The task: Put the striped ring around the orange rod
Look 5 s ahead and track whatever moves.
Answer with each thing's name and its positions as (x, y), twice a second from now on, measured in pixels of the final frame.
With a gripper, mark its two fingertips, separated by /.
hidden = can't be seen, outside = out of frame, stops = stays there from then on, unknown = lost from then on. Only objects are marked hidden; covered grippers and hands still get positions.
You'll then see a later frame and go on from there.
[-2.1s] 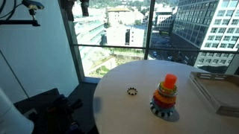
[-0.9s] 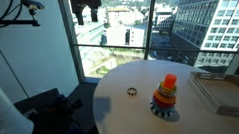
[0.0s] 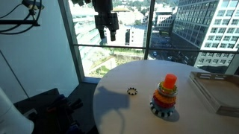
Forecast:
gripper: (113, 41)/(103, 39) (118, 57)/(109, 51) (122, 69)/(116, 62) (128, 74)/(123, 66) (130, 76)/(126, 69) (130, 77)/(126, 70) (132, 80)/(129, 72) (133, 84)/(131, 76) (135, 90)/(133, 81) (135, 92)/(133, 83) (134, 93)/(133, 84)

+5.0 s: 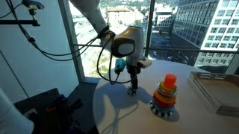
black and white striped ring: (132, 91) (132, 91) (132, 91) (132, 91) (133, 89) (136, 83) (139, 76) (144, 69) (151, 64) (160, 65) (166, 69)
gripper: (134, 93)/(133, 84) (133, 93)/(132, 84) (132, 95)/(131, 86) (132, 95)/(132, 87) (133, 93)/(133, 87) (135, 87)/(134, 81) (140, 80)/(138, 74) (145, 73)/(143, 67) (153, 67)/(150, 62) (161, 69)/(159, 63) (167, 74)/(165, 66)

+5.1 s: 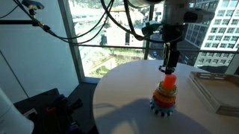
black and white striped ring: (167, 69) (169, 72) (171, 74) (171, 75) (170, 76) (170, 78) (169, 83) (168, 86) (168, 86) (166, 85) (160, 80)
ring stacking toy with orange rod: (165, 98) (165, 98) (165, 98) (164, 98) (164, 98) (164, 98) (165, 98) (165, 98) (165, 98) (163, 96) (157, 91)
gripper: (168, 74)/(166, 67) (171, 77)/(169, 69) (172, 79)/(170, 71) (171, 79)/(169, 72) (171, 81)/(169, 73) (170, 82)/(168, 74) (170, 83)/(168, 72) (172, 83)/(169, 72) (171, 85)/(169, 76) (169, 83)/(168, 78) (162, 78)/(160, 72)

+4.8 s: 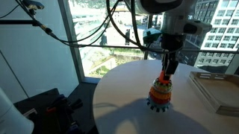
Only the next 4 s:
black and white striped ring: (164, 82) (153, 77) (144, 76) (137, 75) (134, 77) stops
ring stacking toy with orange rod: (161, 93) (151, 87) (142, 86) (136, 87) (133, 88) stops
gripper: (166, 80)/(164, 75) (155, 75)/(154, 70) (146, 73)/(144, 68) (138, 72)/(136, 69) (135, 74)/(133, 70) (136, 73)/(132, 67) (133, 66)/(127, 59) (120, 57)/(114, 51) (110, 41)/(104, 38)

